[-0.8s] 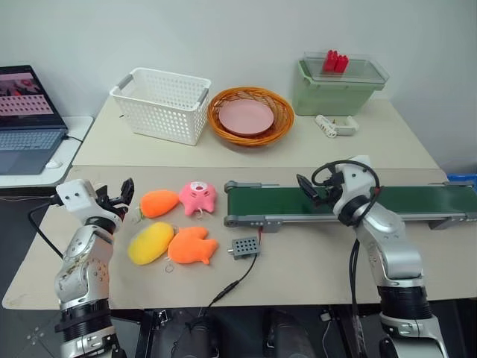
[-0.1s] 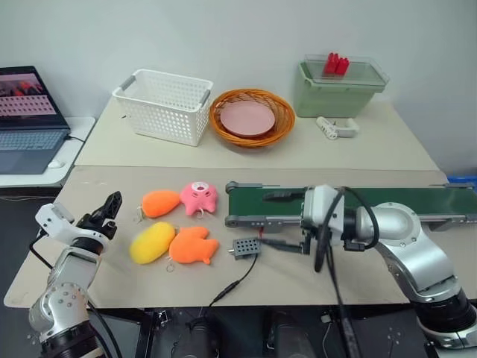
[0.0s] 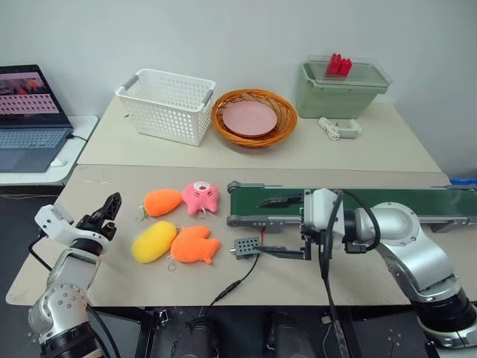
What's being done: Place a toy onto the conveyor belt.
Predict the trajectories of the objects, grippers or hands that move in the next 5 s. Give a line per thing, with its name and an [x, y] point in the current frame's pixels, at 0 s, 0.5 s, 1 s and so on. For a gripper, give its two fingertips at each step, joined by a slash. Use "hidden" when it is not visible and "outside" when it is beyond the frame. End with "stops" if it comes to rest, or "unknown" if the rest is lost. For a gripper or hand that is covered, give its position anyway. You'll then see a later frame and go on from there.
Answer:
yellow plush toy: [154, 242] [155, 242] [155, 242] [161, 234] [174, 225] [171, 223] [169, 220] [162, 207] [200, 193] [233, 185] [255, 191]
orange animal-shaped plush toy: [195, 245] [195, 245] [195, 245] [200, 242] [205, 242] [204, 242] [203, 243] stops
left gripper: [114, 195]/[118, 192] [86, 245]/[102, 257] [122, 249]/[134, 265] [135, 231]/[145, 250] [154, 216]/[159, 237] [153, 217]/[157, 233] [153, 218]/[155, 229] [145, 207]/[146, 214] [190, 189]/[195, 194] [228, 184]/[235, 187] [250, 197]/[257, 198]
right gripper: [257, 205]/[253, 248] [251, 213]/[247, 255] [251, 213]/[249, 254] [254, 209]/[252, 249] [255, 206]/[253, 246] [256, 205]/[253, 245] [257, 204]/[254, 244] [259, 204]/[254, 242] [263, 199]/[256, 236] [268, 195]/[259, 232] [274, 193]/[263, 230]

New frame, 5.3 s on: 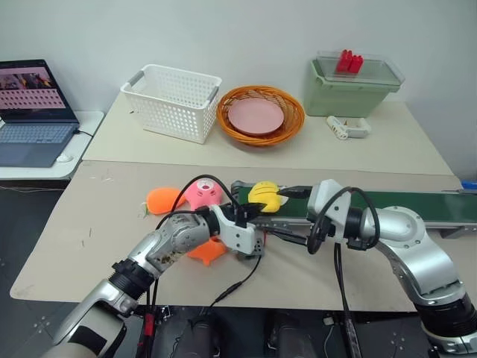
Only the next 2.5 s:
yellow plush toy: [265, 197] [270, 197] [296, 201] [336, 200] [375, 198] [406, 197]
left gripper: [260, 203]/[268, 204] [257, 194]/[265, 209] [251, 185]/[257, 219] [207, 183]/[216, 209] [125, 190]/[146, 193] [80, 194]/[107, 184]
right gripper: [276, 192]/[262, 228] [277, 191]/[263, 226] [278, 191]/[263, 226] [286, 185]/[278, 218] [308, 172]/[312, 201] [318, 166]/[332, 192]

